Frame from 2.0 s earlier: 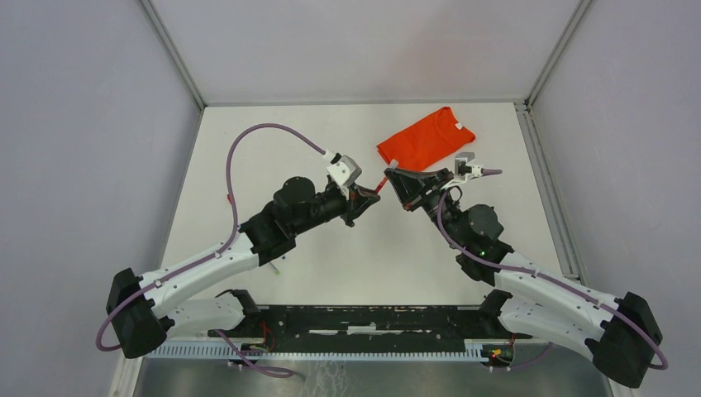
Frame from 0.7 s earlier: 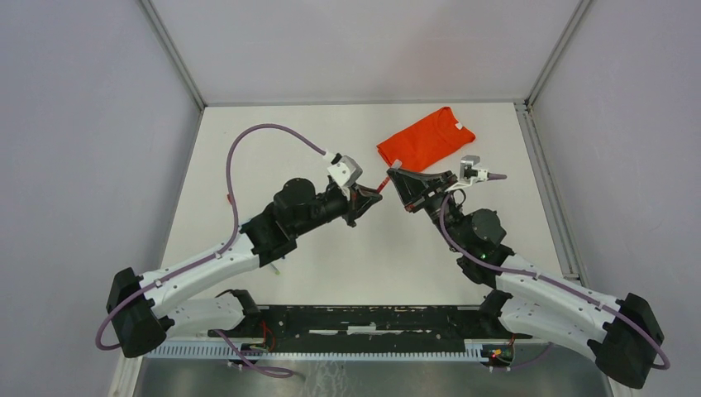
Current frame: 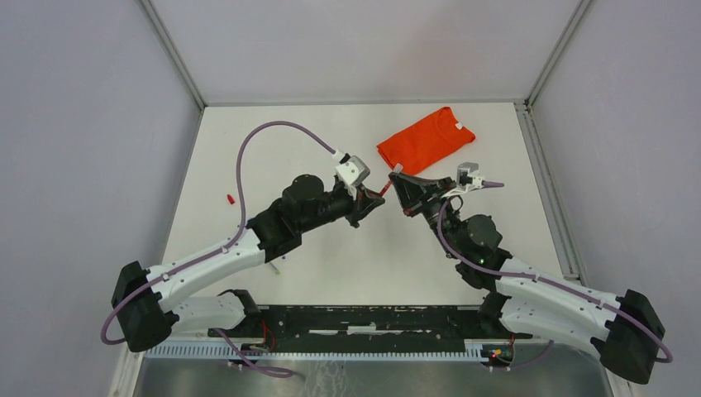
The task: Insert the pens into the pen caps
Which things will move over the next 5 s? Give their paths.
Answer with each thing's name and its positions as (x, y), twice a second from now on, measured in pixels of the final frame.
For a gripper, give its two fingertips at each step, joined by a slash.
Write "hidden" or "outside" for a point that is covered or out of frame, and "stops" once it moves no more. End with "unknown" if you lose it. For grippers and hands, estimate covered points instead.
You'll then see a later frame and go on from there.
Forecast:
red pen: (381, 194) (382, 183) (376, 175) stops
clear pen cap: (395, 170) (395, 160) (387, 151) (386, 149) hidden (388, 157) hidden hidden hidden (396, 151) (390, 155)
robot's left gripper: (383, 196)/(383, 196) (385, 184)/(385, 184) stops
robot's right gripper: (391, 174)/(391, 174) (389, 160)/(391, 159) (383, 166)/(390, 161) (399, 159)/(410, 152) (381, 130)/(401, 118) (380, 136)/(391, 130) (377, 139)/(389, 132) (378, 142)/(384, 139) (387, 140)/(390, 138) (393, 133)/(396, 132) (386, 136)/(388, 135)

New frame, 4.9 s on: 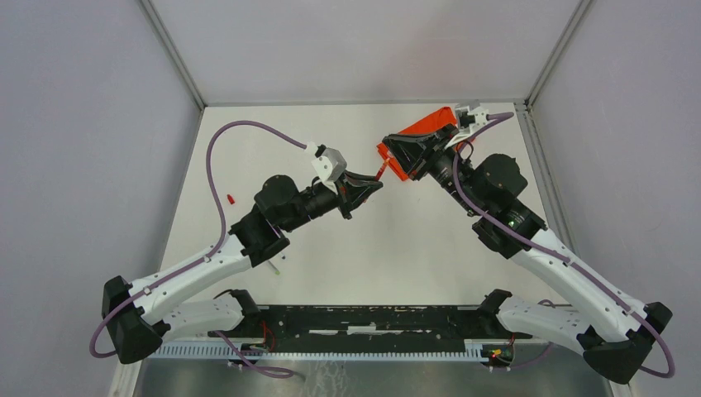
red pen: (377, 179) (377, 179) (374, 181) (373, 185) (372, 188) (370, 191) (370, 194) (370, 198) (370, 201) (373, 203) (375, 203)
robot's left gripper: (381, 181)/(381, 181) (381, 181)/(381, 181) (380, 181)/(380, 181) (376, 191)/(376, 191) (377, 194)/(377, 194) (375, 191)/(375, 191) (372, 195)/(372, 195) (372, 200)/(372, 200) (376, 204)/(376, 204) (371, 198)/(371, 198) (379, 203)/(379, 203)
robot's right gripper: (387, 136)/(389, 134) (381, 144)/(383, 142) (377, 147)/(379, 146) (376, 164)/(378, 163) (378, 170)/(380, 170) (369, 167)/(371, 166) (368, 175)/(370, 174) (371, 179)/(373, 178) (375, 185)/(377, 184) (365, 179)/(367, 177) (383, 187)/(385, 185)

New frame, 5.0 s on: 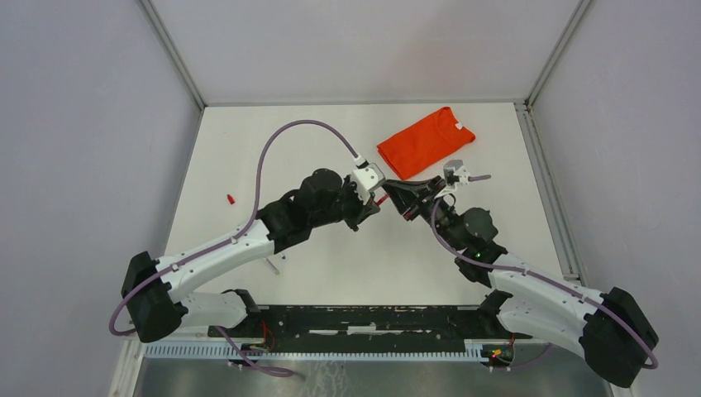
red pen: (376, 205) (372, 171) (362, 155) (346, 189) (343, 215) (355, 224) stops
clear pen cap: hidden hidden (368, 124) hidden hidden hidden hidden (361, 205) stops
robot's left gripper: (378, 203)/(378, 203) (388, 182)/(388, 182) (368, 145)/(368, 145) (343, 187)/(343, 187) (350, 213)/(350, 213) (355, 226)/(356, 226) (350, 223)/(360, 223) (339, 197)/(352, 197) (303, 203)/(321, 201) (272, 207)/(293, 201) (261, 213)/(281, 204)
robot's right gripper: (382, 186)/(384, 185) (386, 179)/(394, 174) (410, 166)/(428, 157) (400, 203)/(421, 194) (406, 229)/(427, 224) (415, 232)/(437, 229) (414, 232)/(436, 229) (418, 226)/(443, 222) (415, 213)/(443, 207) (409, 216)/(437, 208) (410, 216)/(438, 207)

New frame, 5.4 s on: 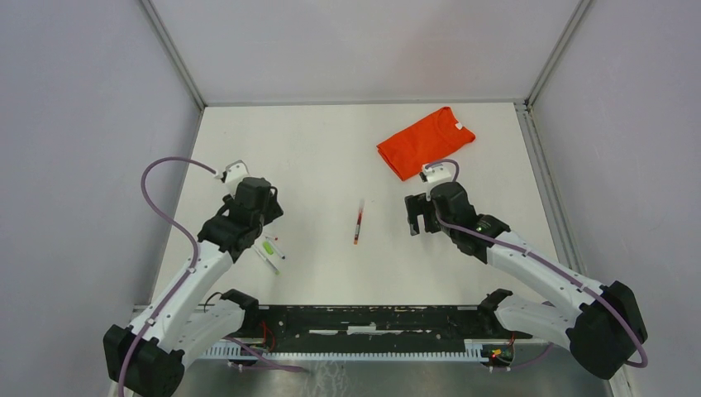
blue pen cap: hidden hidden (275, 211) (275, 211) (275, 211) (275, 211) (275, 211) (275, 211) (278, 211) (283, 210) (308, 209)
robot's left gripper: (255, 213)/(273, 203) (251, 217)/(269, 207) (245, 222)/(263, 211) (244, 229)/(259, 218) (252, 230)/(263, 219) (256, 223)/(266, 212) (260, 210)/(268, 201) (263, 212)/(270, 204) (268, 211)/(272, 207) (277, 206)/(278, 205) (305, 201)/(307, 200)

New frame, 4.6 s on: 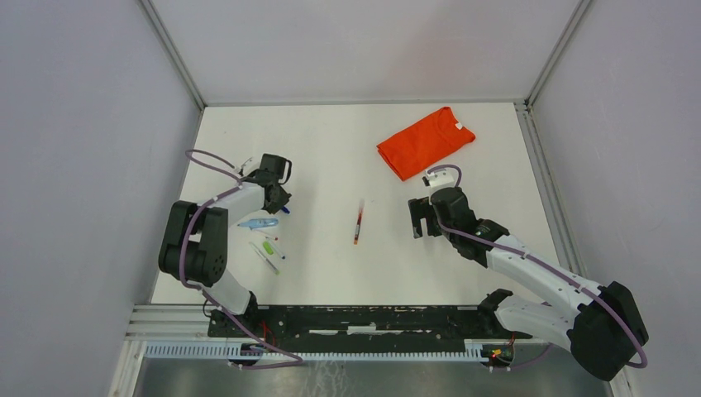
blue pen cap: (285, 209) (314, 209) (323, 219) (325, 222) (325, 222) (325, 222) (325, 222) (325, 222) (325, 222) hidden hidden
white pen with blue tip: (274, 247) (274, 247) (274, 247) (274, 247) (274, 247) (274, 247) hidden (275, 247) (289, 251) (314, 256) (324, 258)
robot's left gripper: (279, 206)/(281, 204) (311, 202)/(313, 201) (321, 215)/(327, 215) (305, 208)/(315, 206) (278, 242)/(285, 237) (274, 257)/(279, 254) (278, 250)/(279, 249) (279, 251)/(280, 250) (294, 258)/(294, 257) (317, 259)/(318, 259) (324, 264)/(326, 264)

